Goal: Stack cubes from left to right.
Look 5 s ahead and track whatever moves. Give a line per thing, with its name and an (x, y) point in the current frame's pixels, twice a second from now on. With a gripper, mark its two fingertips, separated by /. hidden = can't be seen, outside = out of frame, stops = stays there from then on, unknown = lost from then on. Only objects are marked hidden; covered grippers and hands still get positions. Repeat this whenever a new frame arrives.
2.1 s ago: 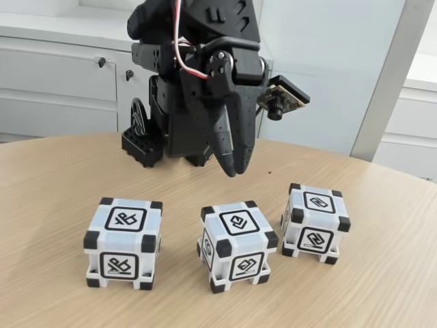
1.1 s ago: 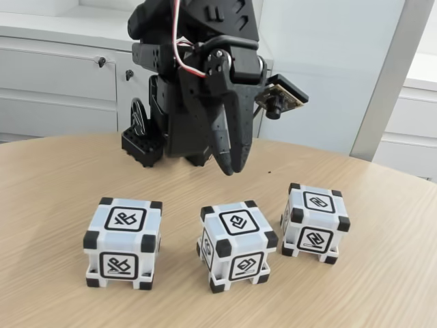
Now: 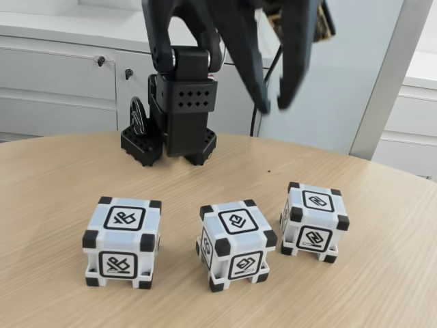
white cube with black corners and paperclip symbol: (314, 222) (314, 222) (314, 222) (314, 222) (314, 222) (314, 222) (309, 223) (301, 212) (245, 181) (145, 154) (123, 178)
black robot gripper: (265, 112)/(282, 109) (273, 132)/(320, 129) (281, 151)/(357, 150) (289, 171)/(395, 170) (280, 186)/(392, 185) (273, 202)/(381, 203) (272, 218)/(344, 229) (270, 205)/(338, 222) (227, 177)/(275, 195) (157, 159)/(152, 174) (135, 178)/(128, 206)

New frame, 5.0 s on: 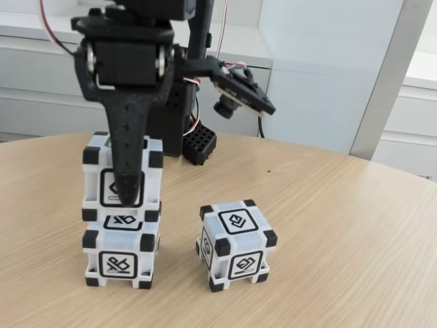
white cube with black corners and paperclip symbol: (123, 177) (122, 195) stops
white cube with black corners and diamond symbol: (238, 245) (238, 245) (238, 245) (238, 245) (238, 245) (238, 245) (247, 234) (263, 212) (288, 118) (236, 70) (156, 48)
black robot gripper: (135, 178)/(128, 206) (135, 179)/(126, 218) (172, 161)/(226, 175) (237, 155)/(360, 162) (234, 184)/(319, 242) (235, 213)/(280, 279) (243, 215)/(272, 267) (257, 193)/(293, 228) (268, 110)/(325, 118) (226, 69)/(266, 65) (165, 50)/(172, 41)

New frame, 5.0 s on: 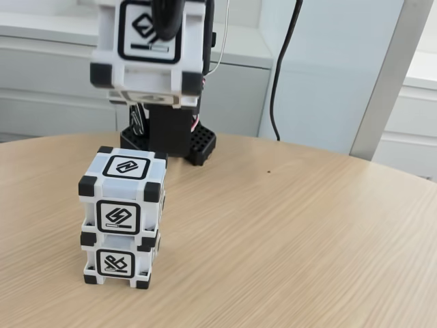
white cube with black corners and diamond symbol: (151, 46) (148, 75) (156, 122) (106, 116) (124, 119) (135, 121) (138, 126) (143, 133) (147, 139) stops
black robot gripper: (161, 49)/(166, 40) (158, 75)/(162, 79) (164, 121)/(169, 135) (123, 115)/(107, 128) (137, 118)/(131, 130) (146, 119)/(146, 132) outside outside outside outside (171, 176)/(171, 182)

